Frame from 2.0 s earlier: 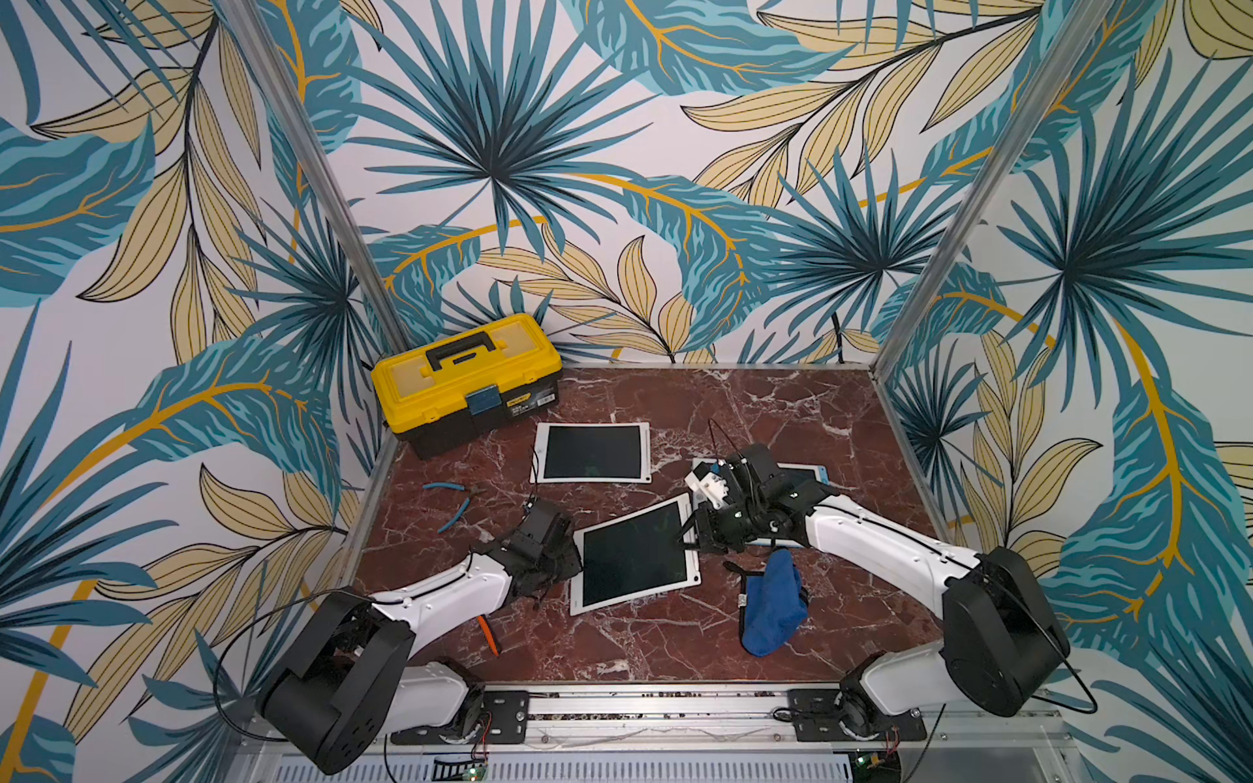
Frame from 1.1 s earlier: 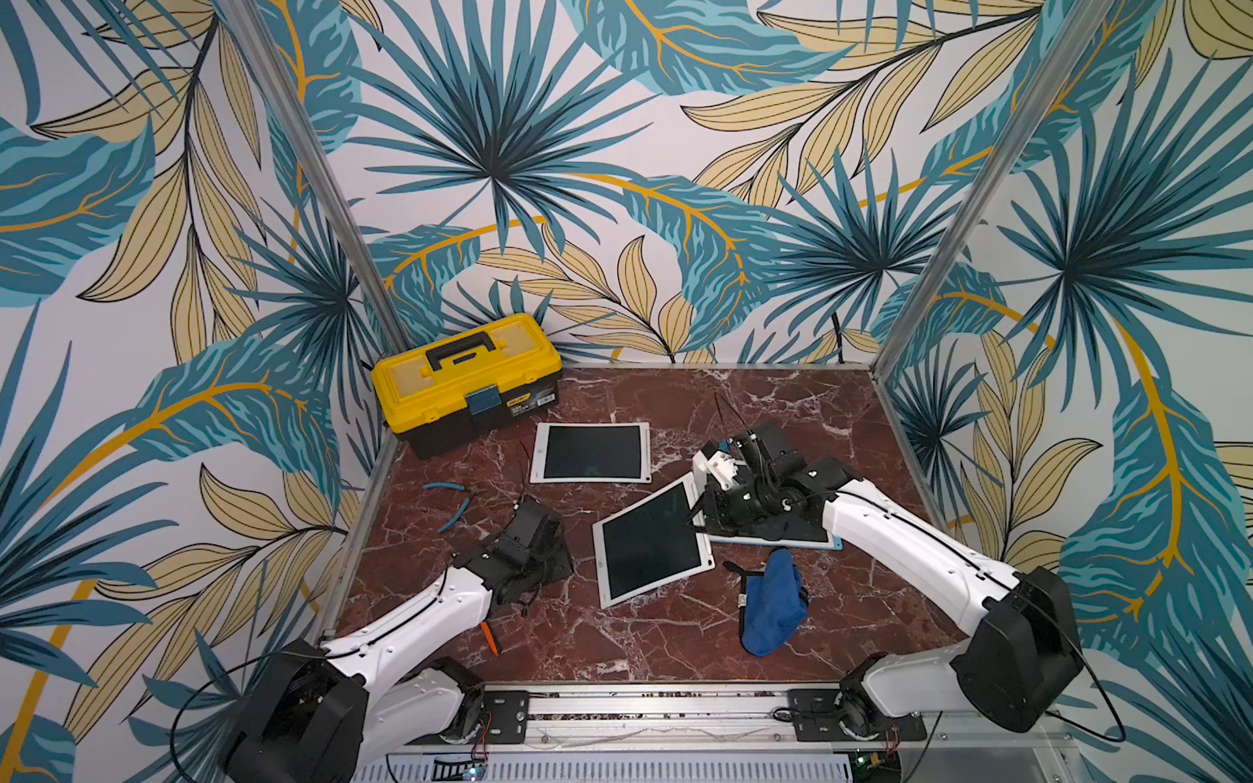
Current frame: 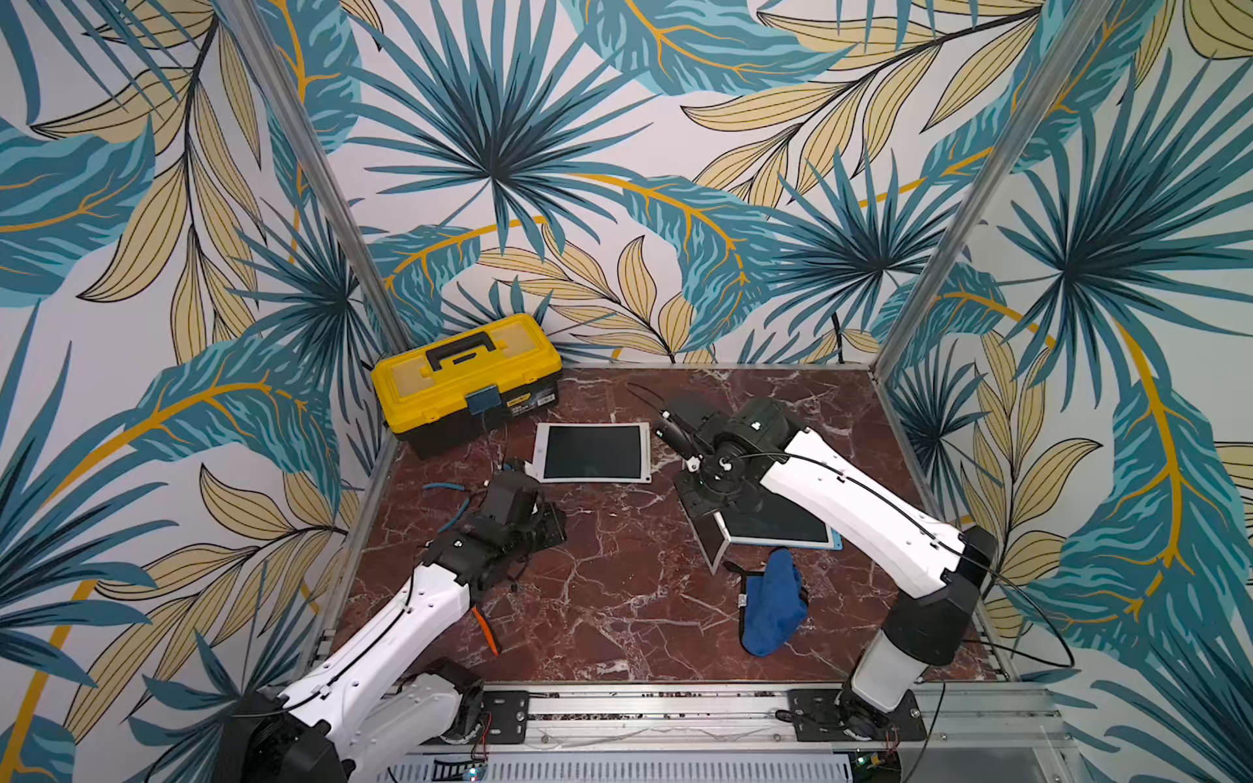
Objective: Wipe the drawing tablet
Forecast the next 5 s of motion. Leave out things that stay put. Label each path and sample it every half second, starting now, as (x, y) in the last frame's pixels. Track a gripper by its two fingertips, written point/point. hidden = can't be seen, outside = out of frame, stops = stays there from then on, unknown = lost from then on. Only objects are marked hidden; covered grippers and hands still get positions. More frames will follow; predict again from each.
white-framed drawing tablet: (705, 517) (677, 523) (668, 523) (651, 530) (640, 540) stops
robot's left gripper: (553, 520)/(563, 516) (513, 479)/(524, 475) (461, 473)/(471, 470) (458, 474)/(469, 471) (456, 465)/(467, 462) (455, 465)/(467, 462) (456, 466)/(468, 462) (494, 475)/(515, 468) (541, 540)/(561, 533) (567, 551)/(585, 544) (570, 551)/(587, 544)
robot's right gripper: (702, 500)/(705, 499) (660, 506)/(663, 505) (638, 520)/(640, 518) (624, 536)/(626, 534) (609, 547)/(613, 544) (586, 570)/(597, 560) (569, 575)/(590, 560) (634, 545)/(660, 535) (659, 507)/(684, 504) (665, 498)/(689, 498) (670, 502)/(694, 502)

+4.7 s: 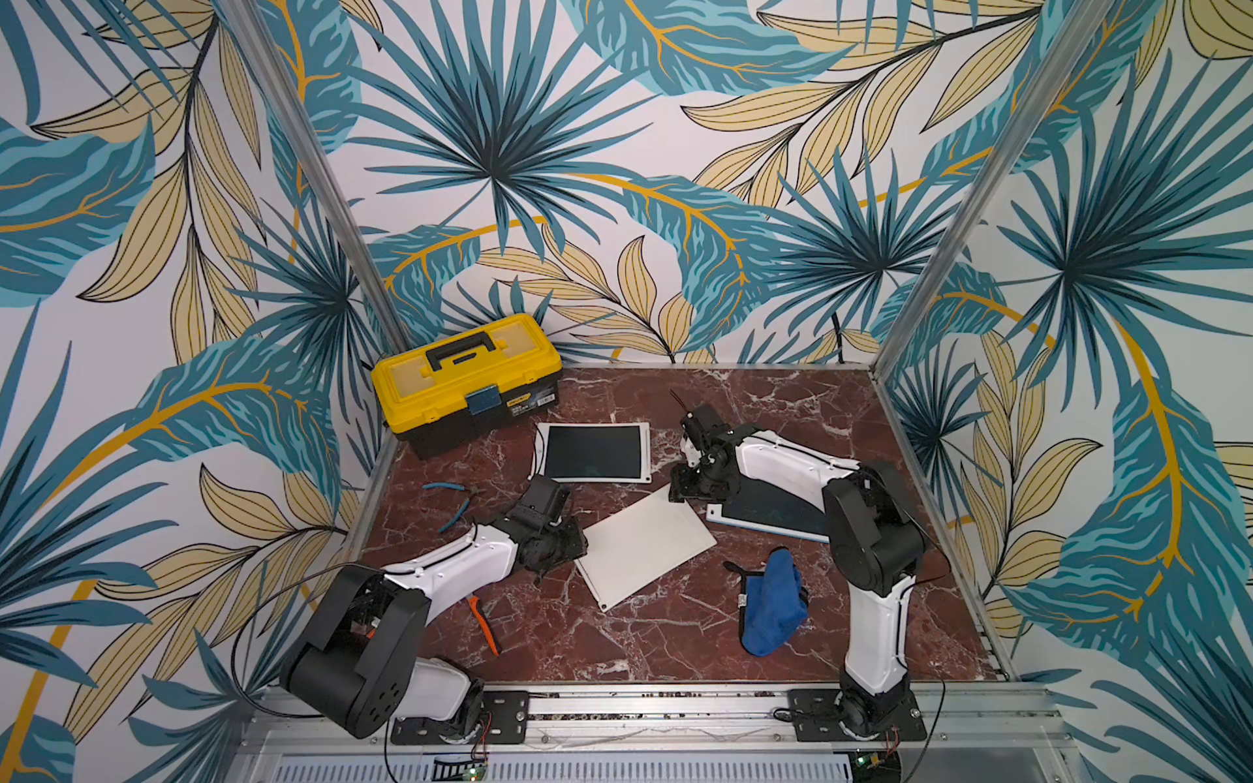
white-framed drawing tablet: (642, 546) (641, 549) (633, 556) (623, 566) stops
blue cleaning cloth: (773, 601) (773, 601) (773, 601) (773, 601) (773, 601) (772, 601) (769, 601) (768, 601) (736, 548) (704, 529) (670, 546)
robot's left gripper: (569, 550)/(586, 543) (571, 549)/(588, 543) (553, 539)/(570, 531) (549, 538)/(566, 531) (548, 537)/(565, 530) (548, 540)/(565, 533) (547, 548)/(564, 541) (548, 549)/(565, 542) (551, 559)/(567, 552) stops
robot's right gripper: (670, 498)/(695, 498) (671, 507)/(695, 508) (663, 539)/(687, 539) (700, 537)/(733, 536) (786, 582)/(832, 592) (771, 608)/(814, 622) (757, 584)/(798, 596) (745, 592)/(783, 602) (745, 552)/(746, 552) (714, 514)/(715, 514) (650, 554)/(650, 554)

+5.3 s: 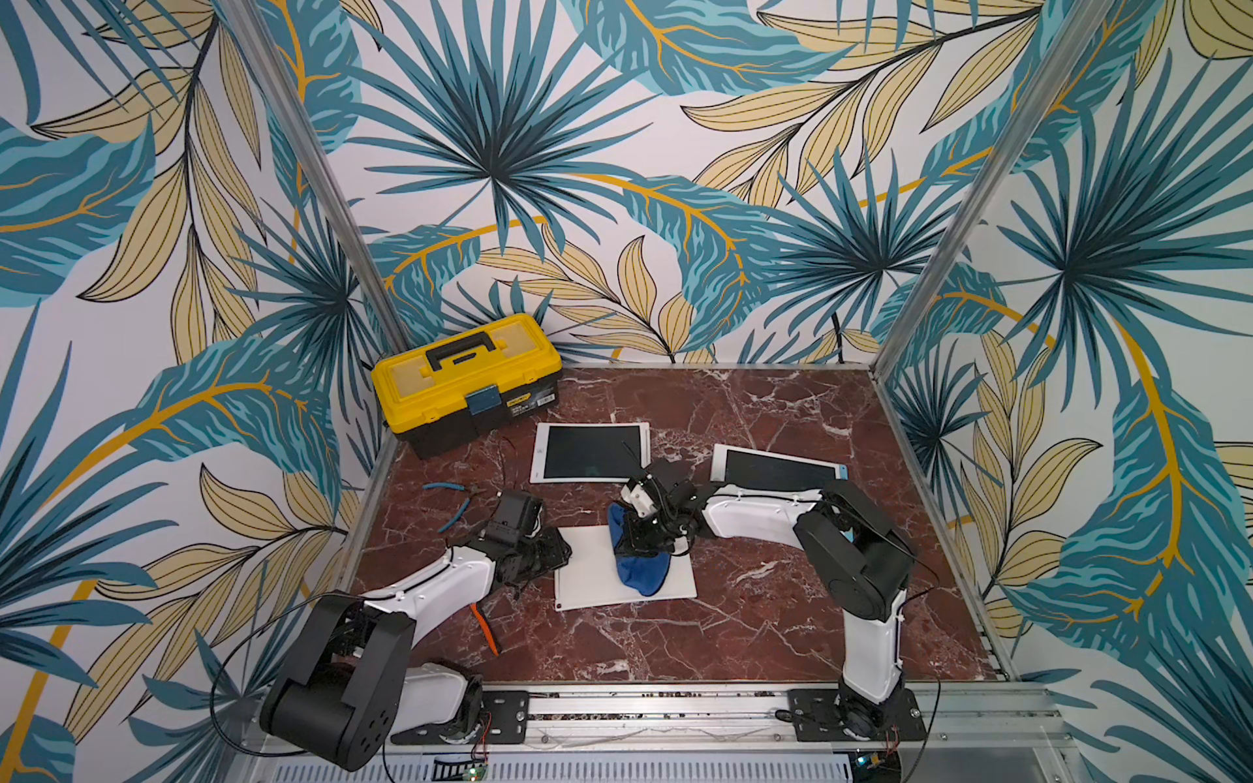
blue cleaning cloth: (638, 550) (613, 558) (631, 564) (698, 570) (681, 579) (666, 567) (670, 569) (656, 591) (591, 588) (613, 583) (662, 582)
robot's right gripper: (617, 552)/(618, 552) (567, 560)/(568, 560) (609, 565)/(610, 565) (682, 570)/(684, 571) (658, 581)/(660, 581) (562, 576)/(564, 576) (655, 560)/(658, 561) (646, 597)/(649, 598) (552, 579)/(554, 580) (602, 544)/(604, 545) (660, 583)/(663, 584)

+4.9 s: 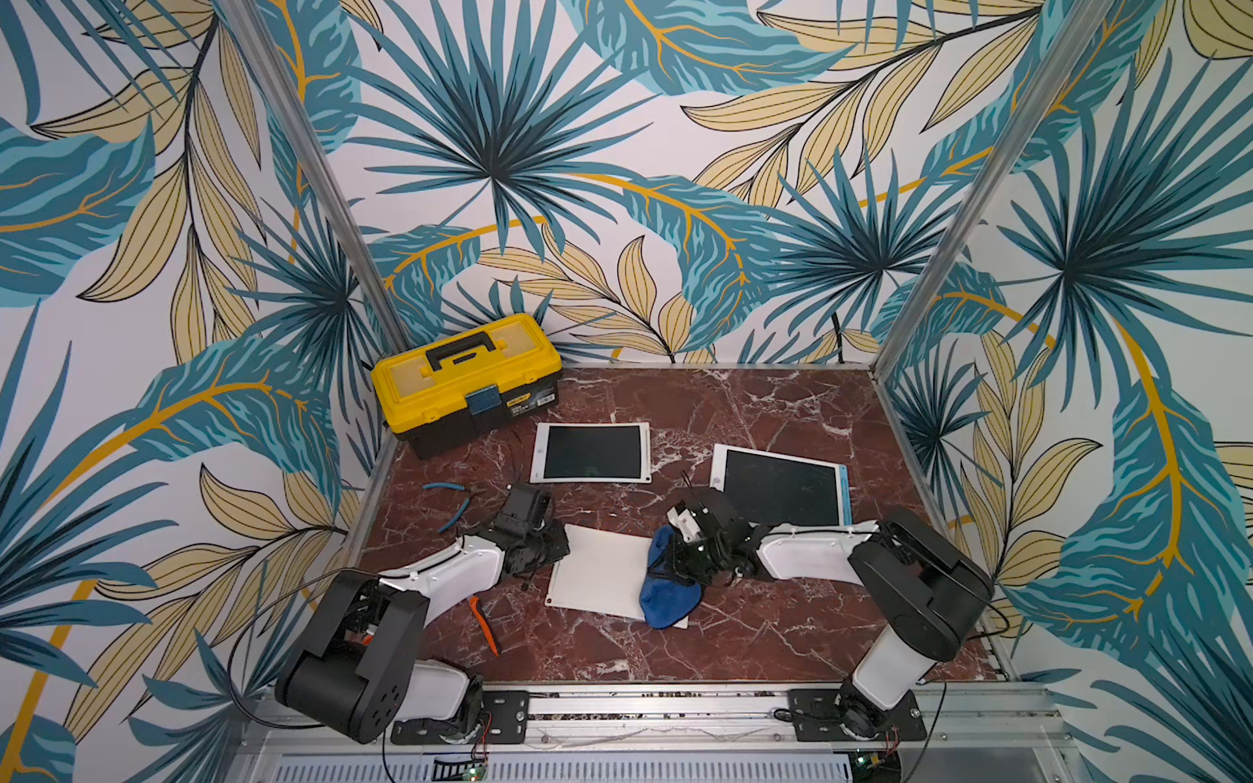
white-framed drawing tablet: (619, 576) (619, 576) (619, 574) (619, 574) (621, 574) (617, 574) (624, 570) (624, 570) (598, 559) (613, 561) (632, 564)
blue cleaning cloth: (671, 579) (637, 588) (598, 570) (643, 560) (675, 601) (578, 589) (660, 564) (718, 599) (692, 580) (669, 564) (653, 561)
robot's left gripper: (558, 549)/(562, 547) (558, 548)/(562, 547) (558, 548)/(562, 547) (559, 548)/(563, 547) (560, 549)/(564, 547) (557, 548)/(561, 546) (560, 550)/(564, 548) (560, 550)/(564, 548) (529, 542)/(533, 540) (552, 546)/(557, 544) (567, 554)/(571, 551)
robot's right gripper: (651, 572)/(653, 573) (632, 586)/(634, 586) (562, 562)/(565, 563) (644, 549)/(647, 550) (651, 594)/(654, 595) (553, 579)/(556, 580) (637, 554)/(639, 555) (697, 584)/(701, 585) (651, 563)/(656, 564) (645, 555)/(649, 555) (601, 551)/(604, 552)

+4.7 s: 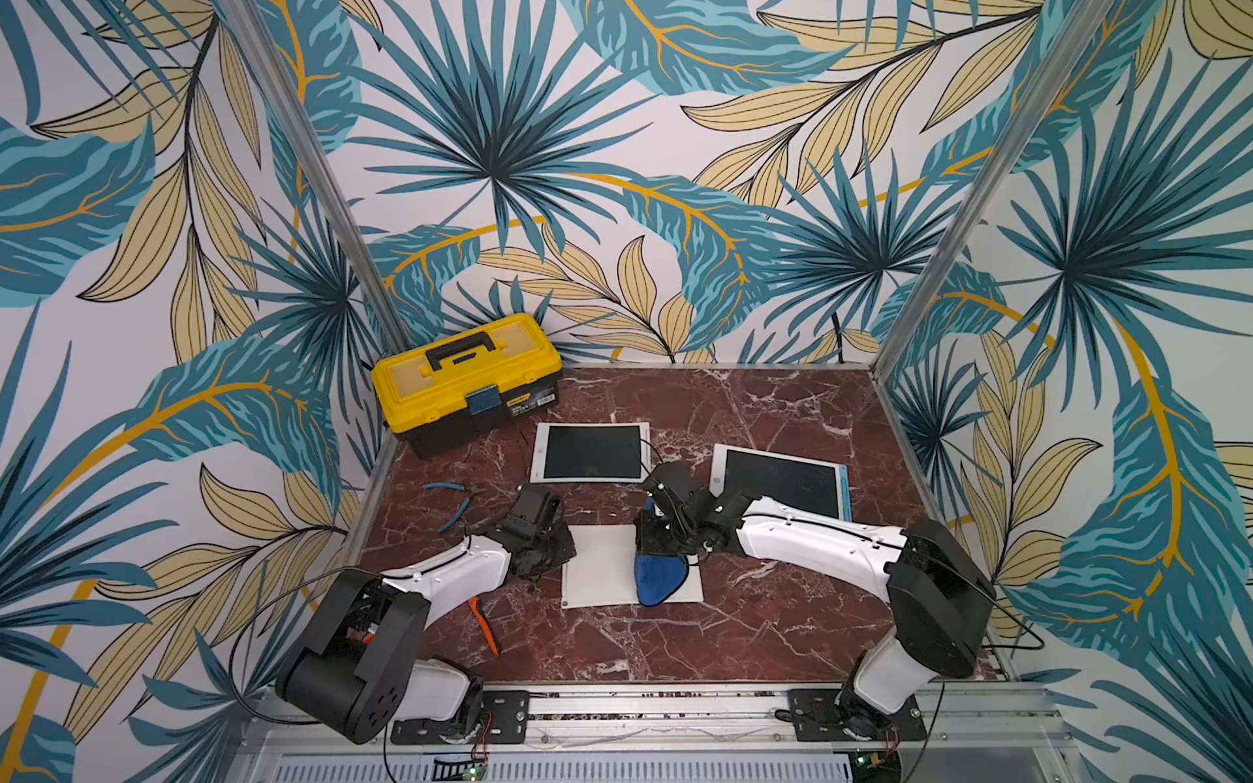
blue cleaning cloth: (662, 558) (646, 563) (652, 570) (686, 576) (629, 581) (595, 597) (677, 601) (740, 601) (779, 613) stops
robot's right gripper: (637, 541)/(641, 541) (577, 559)/(580, 560) (637, 560)/(640, 561) (681, 552)/(685, 553) (603, 579)/(607, 579) (572, 589)/(576, 590) (656, 589)/(659, 591) (724, 578)/(728, 581) (763, 578)/(781, 591) (751, 553)/(772, 564) (710, 578)/(729, 586)

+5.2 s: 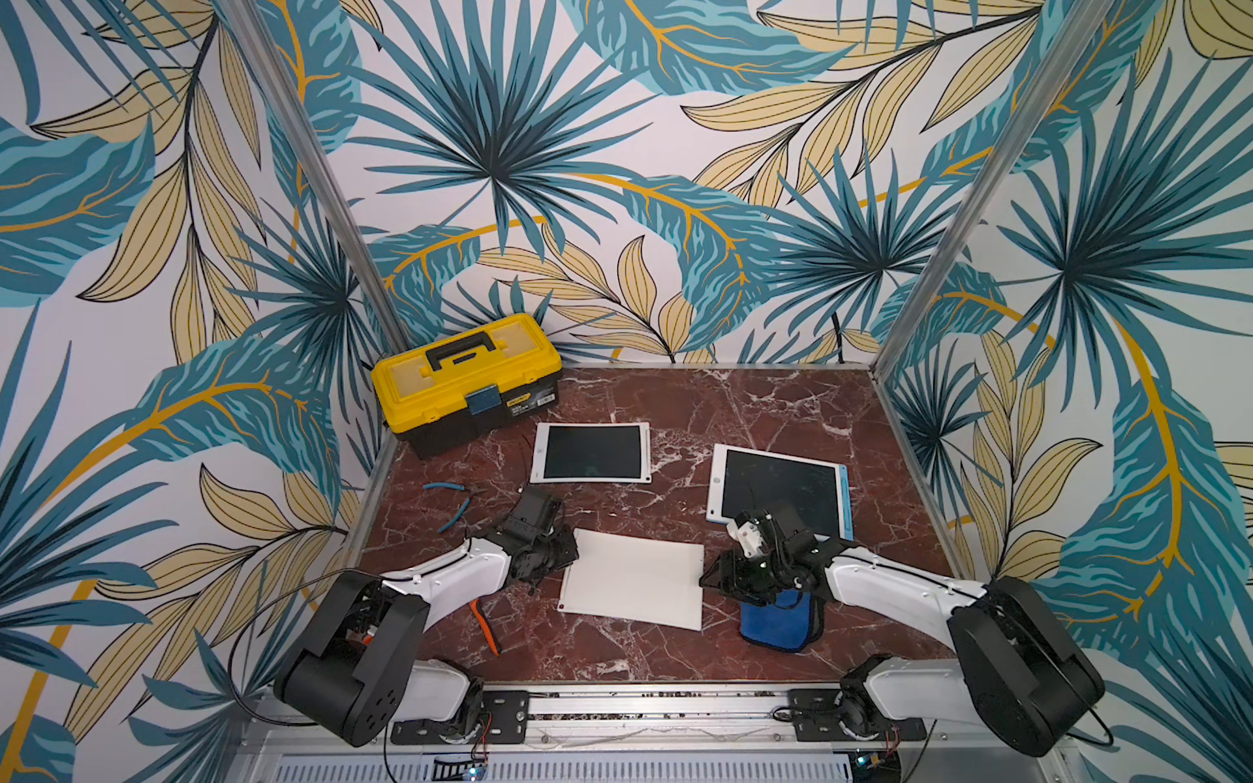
robot's right gripper: (701, 583)/(720, 590) (683, 568)/(700, 575) (678, 561)/(693, 569) (693, 566)/(712, 574) (683, 562)/(700, 570) (674, 548)/(686, 556) (675, 561)/(686, 570) (678, 552)/(692, 559) (708, 570)/(728, 576) (691, 570)/(707, 577) (681, 561)/(692, 571)

